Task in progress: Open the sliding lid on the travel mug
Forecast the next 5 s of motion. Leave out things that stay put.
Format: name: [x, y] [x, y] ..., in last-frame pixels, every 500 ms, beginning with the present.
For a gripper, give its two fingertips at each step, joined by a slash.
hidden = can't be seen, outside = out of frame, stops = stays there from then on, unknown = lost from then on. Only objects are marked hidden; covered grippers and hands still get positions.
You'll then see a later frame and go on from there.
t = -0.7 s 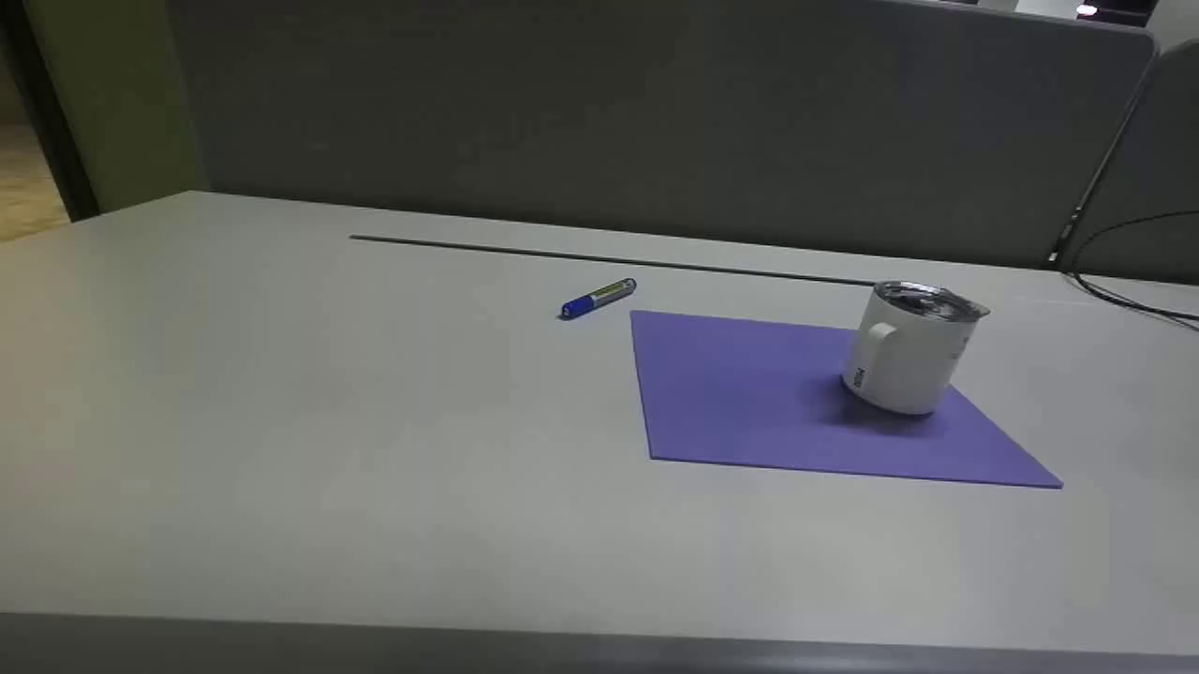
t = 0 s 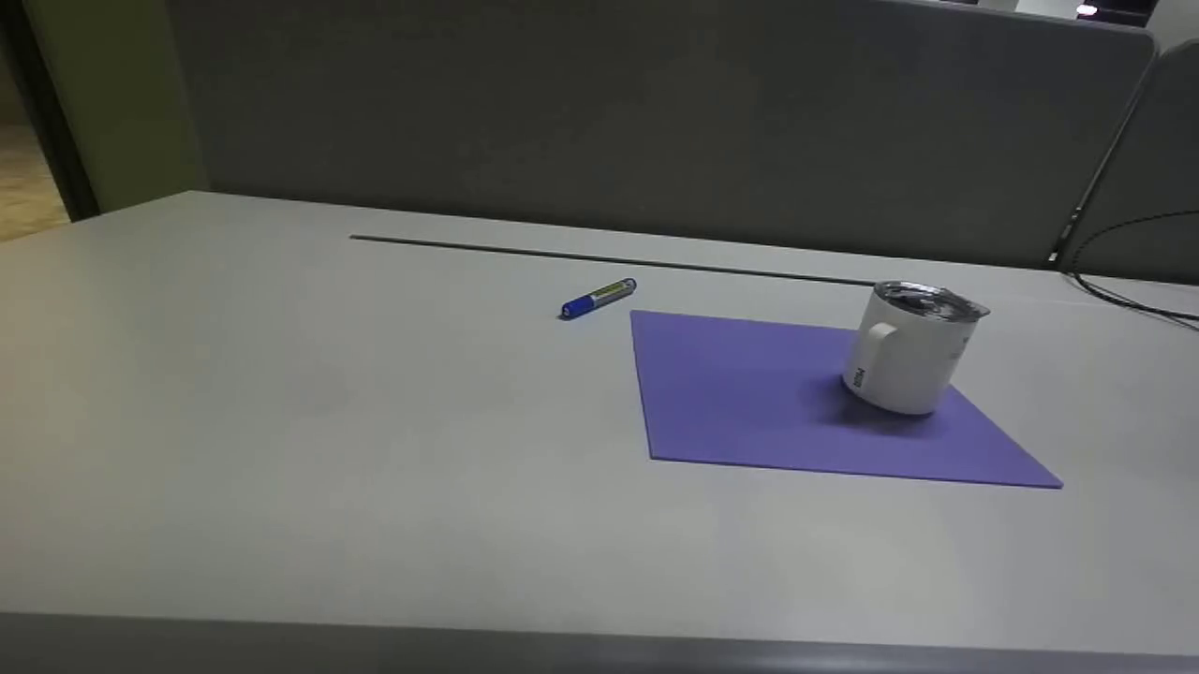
black robot gripper: outside outside outside [1017, 119]/[1034, 121] [1010, 130]/[1026, 132] [985, 169]/[1000, 173] [972, 274]/[987, 278] [948, 289]/[962, 293] [926, 288]/[939, 292] [911, 286]/[924, 290] [901, 289]/[914, 293]

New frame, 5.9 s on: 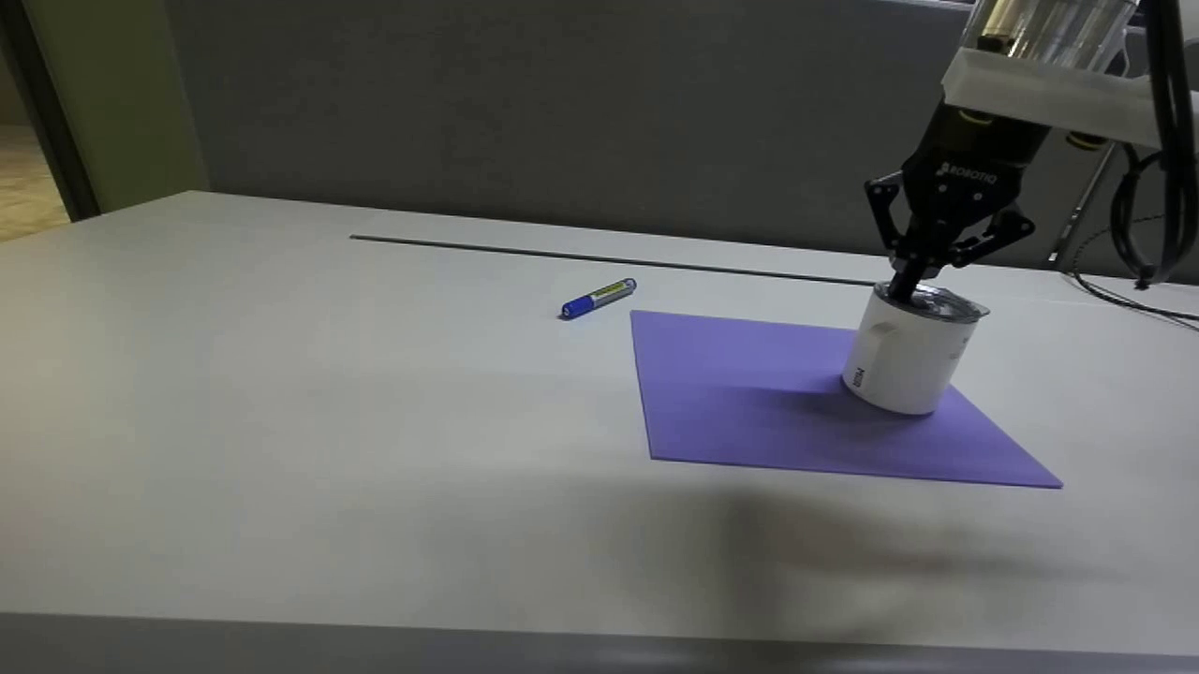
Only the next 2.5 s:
black robot gripper: [892, 296]/[903, 300] [915, 298]/[928, 301] [911, 294]/[924, 298] [921, 263]/[936, 267] [931, 223]/[982, 231] [939, 183]/[1040, 198]

